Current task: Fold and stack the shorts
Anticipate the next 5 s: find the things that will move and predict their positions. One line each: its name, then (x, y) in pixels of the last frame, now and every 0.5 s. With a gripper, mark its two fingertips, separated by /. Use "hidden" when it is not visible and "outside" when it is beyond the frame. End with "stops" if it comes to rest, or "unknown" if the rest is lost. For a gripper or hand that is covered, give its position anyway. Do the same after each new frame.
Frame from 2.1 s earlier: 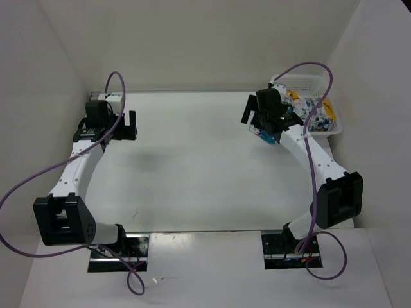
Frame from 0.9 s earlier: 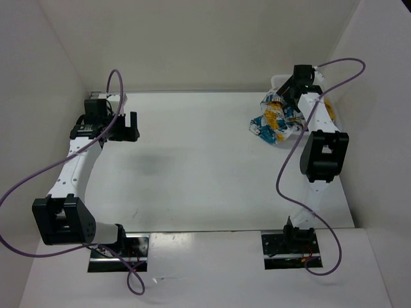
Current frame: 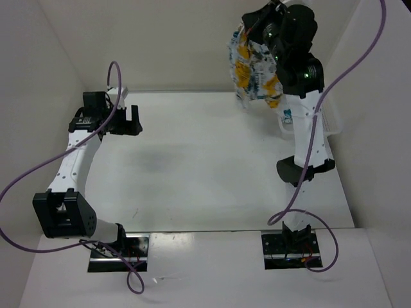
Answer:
teal and yellow printed shorts: (256, 69) (205, 135) (197, 158) (197, 158) (199, 155) (194, 130) (189, 100) (198, 113) (199, 130) (200, 142) (200, 142)
robot's left gripper: (121, 127)/(141, 129) (110, 109)/(131, 110) (130, 139)/(144, 141) (162, 167)/(176, 175) (172, 173)/(173, 173) (160, 134)/(160, 134) (122, 59)/(122, 59) (142, 130)/(142, 130) (141, 166)/(150, 167) (137, 189)/(151, 189) (139, 176)/(149, 177)
robot's right gripper: (245, 16)/(245, 16) (218, 58)/(230, 63) (215, 94)/(237, 99) (234, 133)/(245, 136) (228, 127)/(238, 131) (226, 103)/(226, 103) (229, 32)/(229, 32) (236, 107)/(236, 107) (243, 164)/(256, 169) (244, 157)/(255, 165) (238, 158)/(248, 164)

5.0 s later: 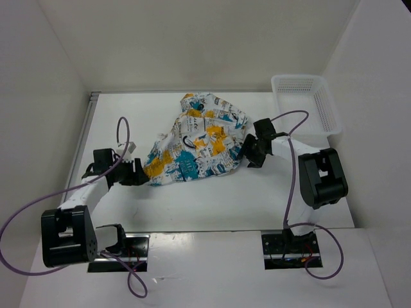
robot's left gripper: (139, 178)/(149, 179) (149, 169)/(157, 170) (152, 163)/(152, 163) (150, 154)/(156, 155) (141, 156)/(143, 156) (144, 185)/(154, 188) (146, 182)/(157, 186) (151, 176)/(151, 176) (144, 167)/(145, 167) (142, 188)/(152, 189) (143, 176)/(157, 178)
robot's right gripper: (237, 159)/(248, 165) (241, 155)/(241, 155) (242, 154)/(242, 154) (245, 155)/(245, 155) (245, 155)/(245, 155) (245, 154)/(245, 154) (245, 154)/(245, 154) (245, 154)/(245, 154) (244, 166)/(248, 169) (241, 161)/(253, 169) (240, 162)/(251, 169)

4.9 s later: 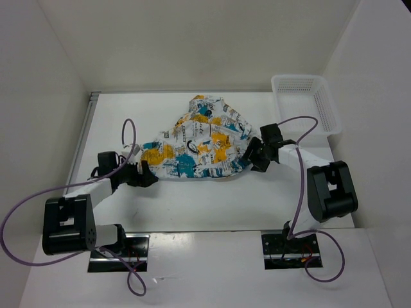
robot's left gripper: (143, 177)/(157, 179) (141, 178)/(153, 180) (149, 169)/(149, 169) (141, 141)/(141, 141) (159, 176)/(168, 179) (165, 181)/(168, 182) (144, 159)/(144, 159) (130, 160)/(144, 160) (136, 182)/(148, 184) (135, 186)/(148, 188) (141, 172)/(152, 174)
robot's right gripper: (241, 161)/(251, 168) (239, 162)/(249, 169) (243, 156)/(243, 156) (247, 126)/(247, 126) (251, 162)/(251, 162) (244, 171)/(244, 171) (238, 172)/(238, 172) (235, 172)/(235, 172) (234, 170)/(234, 170) stops

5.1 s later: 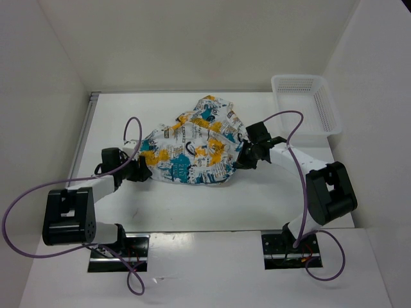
teal and yellow printed shorts: (196, 146) (196, 144) (193, 124) (193, 98) (208, 145) (250, 193) (241, 190) (236, 182) (236, 182) (232, 180) (221, 175)
robot's left gripper: (143, 172)/(152, 173) (146, 170)/(146, 170) (129, 115)/(129, 115) (104, 49)/(104, 49) (65, 16)/(65, 16) (127, 88)/(127, 88) (156, 137)/(156, 137) (186, 171)/(190, 174) (189, 187)/(192, 190) (189, 183)/(189, 183) (164, 148)/(164, 148)
robot's right gripper: (234, 167)/(234, 167) (235, 167)/(235, 167) (236, 123)/(236, 123) (265, 73)/(265, 73) (301, 83)/(301, 83) (248, 132)/(248, 132) (227, 130)/(227, 130) (234, 119)/(234, 119) (234, 121)/(234, 121) (236, 126)/(236, 126) (233, 116)/(233, 116)

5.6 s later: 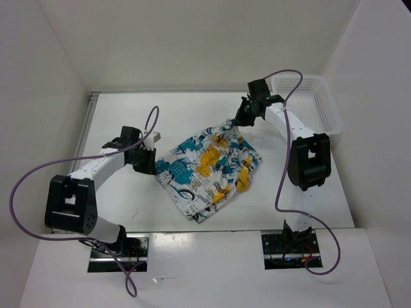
teal and yellow printed shorts: (208, 169) (208, 169) (208, 169) (207, 168) (200, 151) (190, 89) (224, 102) (234, 132) stops
robot's left gripper: (155, 173)/(156, 173) (156, 175)/(161, 175) (160, 174)/(161, 174) (156, 161)/(156, 161) (138, 121)/(138, 121) (102, 41)/(102, 41) (102, 74)/(102, 74) (148, 154)/(148, 154) (175, 144)/(184, 148) (184, 136)/(192, 140) (194, 135)/(194, 135)
robot's right gripper: (233, 124)/(233, 124) (234, 125)/(234, 125) (234, 125)/(234, 125) (234, 125)/(234, 125) (235, 104)/(235, 104) (245, 40)/(245, 40) (265, 81)/(265, 81) (257, 177)/(257, 177) stops

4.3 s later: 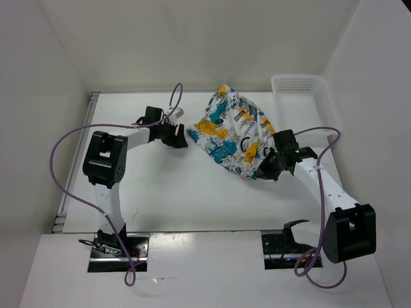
teal and yellow printed shorts: (234, 132) (235, 132) (224, 134) (209, 141) (207, 146) (207, 146) (202, 130) (194, 105) (179, 107) (158, 134) (174, 146)
robot's left gripper: (179, 142)/(188, 146) (192, 134)/(196, 136) (170, 142)/(170, 142) (139, 163)/(139, 163) (134, 176)/(147, 175) (143, 172)/(143, 172) (140, 153)/(140, 153) (109, 69)/(109, 69) (66, 26)/(66, 26) (75, 24)/(75, 24) (127, 69)/(127, 69)
robot's right gripper: (255, 175)/(255, 175) (255, 176)/(255, 176) (253, 176)/(253, 176) (238, 187)/(239, 188) (230, 185)/(245, 195) (230, 191)/(242, 200) (235, 167)/(235, 167) (243, 108)/(243, 108) (272, 89)/(272, 89) (242, 115)/(242, 115) (231, 120)/(231, 120)

